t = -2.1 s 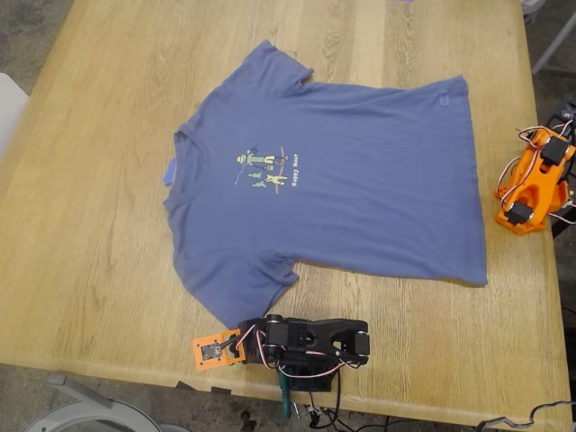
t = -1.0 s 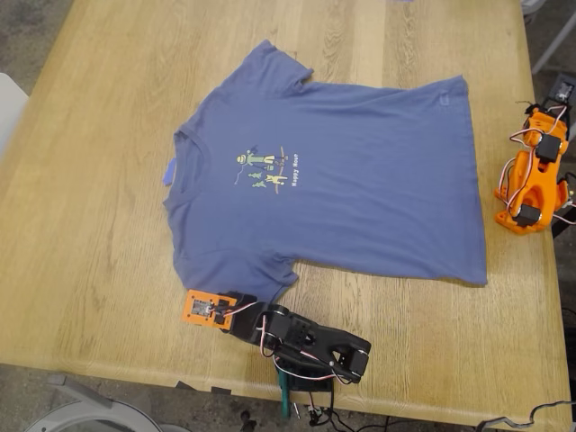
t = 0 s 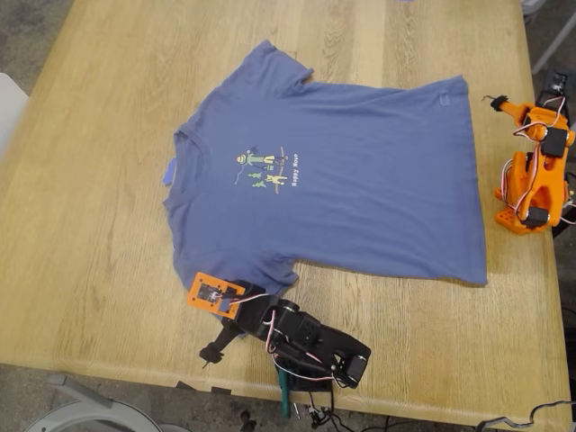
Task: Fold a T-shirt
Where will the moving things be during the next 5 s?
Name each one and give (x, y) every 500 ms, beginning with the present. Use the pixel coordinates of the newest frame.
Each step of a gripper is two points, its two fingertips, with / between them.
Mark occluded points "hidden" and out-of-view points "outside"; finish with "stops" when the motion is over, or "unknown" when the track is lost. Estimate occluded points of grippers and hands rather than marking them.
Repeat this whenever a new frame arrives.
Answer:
left gripper: (204, 365)/(208, 290) (192, 332)/(203, 258) (207, 294)/(234, 236) (195, 271)/(223, 217) (183, 240)/(215, 196) (168, 235)/(200, 192) (156, 235)/(188, 194) (149, 234)/(183, 197) (145, 236)/(180, 200) (154, 232)/(180, 202) (160, 228)/(179, 204)
right gripper: (493, 101)/(533, 112) (476, 128)/(517, 118) (467, 144)/(491, 117) (452, 181)/(458, 148) (424, 206)/(420, 169) (394, 220)/(386, 184) (380, 229)/(372, 194) (375, 235)/(367, 200) (372, 241)/(365, 207) (365, 238)/(359, 205) (361, 233)/(357, 200)

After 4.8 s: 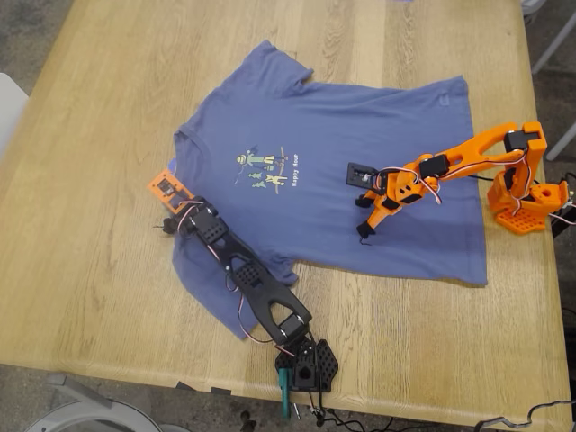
blue T-shirt: (319, 184) (319, 184) (319, 184) (320, 184) (320, 184) (323, 184) (328, 182) (333, 180) (342, 176) (351, 173) (360, 172)
left gripper: (160, 227)/(178, 204) (160, 229)/(181, 203) (165, 221)/(177, 205) (173, 217)/(179, 207) (178, 215)/(184, 207) (189, 209)/(193, 203) (209, 200)/(214, 196) (225, 184)/(230, 181) (264, 164)/(269, 162) (302, 160)/(307, 159) (340, 162)/(346, 162)
right gripper: (362, 235)/(357, 202) (361, 230)/(357, 198) (362, 230)/(358, 198) (364, 227)/(362, 195) (364, 226)/(362, 195) (357, 227)/(358, 198) (351, 225)/(354, 200) (348, 219)/(349, 206) (345, 215)/(345, 207) (356, 200)/(356, 194) (370, 181)/(370, 175)

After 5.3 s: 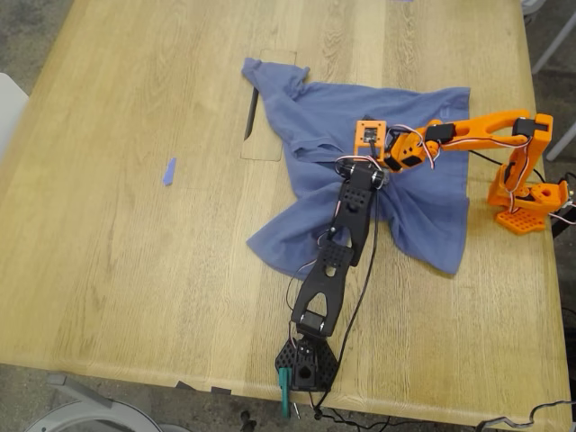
blue T-shirt: (365, 172) (371, 168) (376, 164) (379, 161) (379, 159) (378, 157) (377, 157) (375, 157) stops
left gripper: (364, 165)/(370, 166) (394, 180)/(399, 181) (423, 194)/(428, 197) (444, 206)/(448, 209) (451, 214)/(455, 217) (455, 218)/(459, 222) (447, 213)/(452, 217) (439, 209)/(444, 213) (429, 206)/(434, 209) (421, 202)/(426, 205) (411, 192)/(416, 194)
right gripper: (378, 166)/(377, 161) (378, 159)/(377, 153) (378, 151)/(377, 146) (378, 146)/(377, 141) (377, 145)/(377, 140) (377, 145)/(376, 140) (373, 151)/(373, 145) (372, 154)/(371, 149) (372, 154)/(371, 149) (373, 152)/(372, 147) (376, 145)/(375, 139)

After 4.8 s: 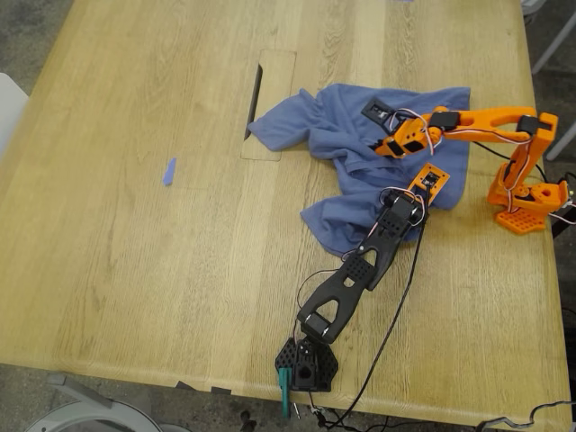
blue T-shirt: (374, 157) (367, 153) (359, 150) (359, 144) (365, 137) (371, 130) (382, 128) (402, 132) (420, 138) (433, 163) (445, 194)
left gripper: (418, 201)/(423, 203) (400, 178)/(406, 180) (383, 155)/(389, 157) (364, 138)/(370, 140) (343, 126)/(350, 128) (322, 114)/(330, 115) (310, 110)/(322, 112) (329, 124)/(340, 125) (348, 126)/(358, 129) (376, 149)/(386, 154) (408, 178)/(417, 186)
right gripper: (373, 150)/(373, 145) (380, 136)/(379, 130) (386, 122)/(386, 115) (397, 98)/(398, 91) (411, 69)/(415, 60) (425, 39)/(431, 30) (447, 28)/(455, 16) (471, 28)/(480, 17) (492, 27)/(501, 15) (497, 58)/(501, 45) (499, 98)/(495, 84)

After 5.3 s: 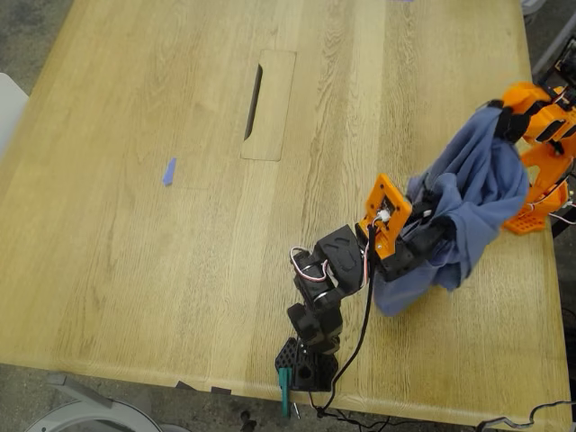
blue T-shirt: (453, 212) (417, 232) (395, 236) (379, 231) (363, 216) (346, 200) (328, 183) (332, 182) (336, 181) (340, 183) (345, 189)
left gripper: (427, 196)/(436, 205) (394, 210)/(402, 216) (343, 210)/(350, 212) (298, 201)/(305, 200) (275, 184)/(282, 182) (256, 165)/(264, 163) (238, 146)/(245, 143) (248, 151)/(255, 149) (258, 157)/(265, 155) (276, 168)/(283, 166) (306, 186)/(312, 186)
right gripper: (500, 122)/(492, 107) (462, 142)/(456, 129) (415, 143)/(414, 132) (372, 136)/(374, 127) (346, 123)/(348, 115) (330, 108)/(333, 101) (314, 94)/(318, 86) (326, 95)/(327, 88) (337, 96)/(337, 90) (355, 106)/(354, 100) (382, 127)/(381, 121)

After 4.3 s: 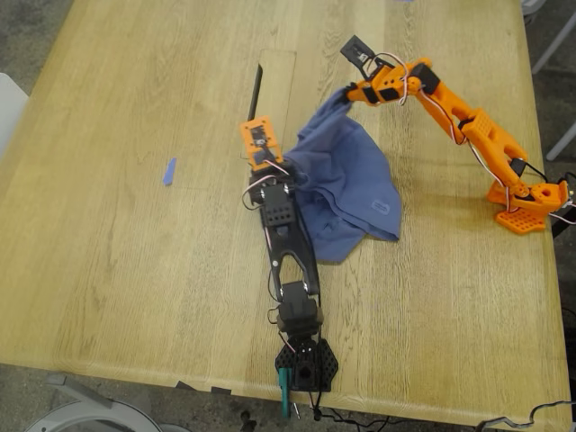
blue T-shirt: (338, 181) (343, 186) (348, 192) (354, 199) (364, 214) (369, 222) (373, 229) (376, 234) stops
left gripper: (265, 160)/(271, 158) (294, 179)/(300, 178) (323, 197)/(329, 198) (353, 219)/(359, 221) (372, 250)/(384, 253) (349, 256)/(380, 254) (326, 261)/(377, 255) (310, 257)/(365, 248) (304, 239)/(340, 228) (299, 221)/(316, 209) (283, 216)/(290, 214)
right gripper: (344, 97)/(343, 91) (371, 118)/(370, 112) (399, 140)/(398, 134) (425, 160)/(423, 155) (439, 178)/(438, 170) (437, 189)/(438, 173) (436, 200)/(439, 177) (429, 205)/(432, 181) (414, 202)/(415, 186) (399, 199)/(397, 191) (424, 197)/(422, 190)

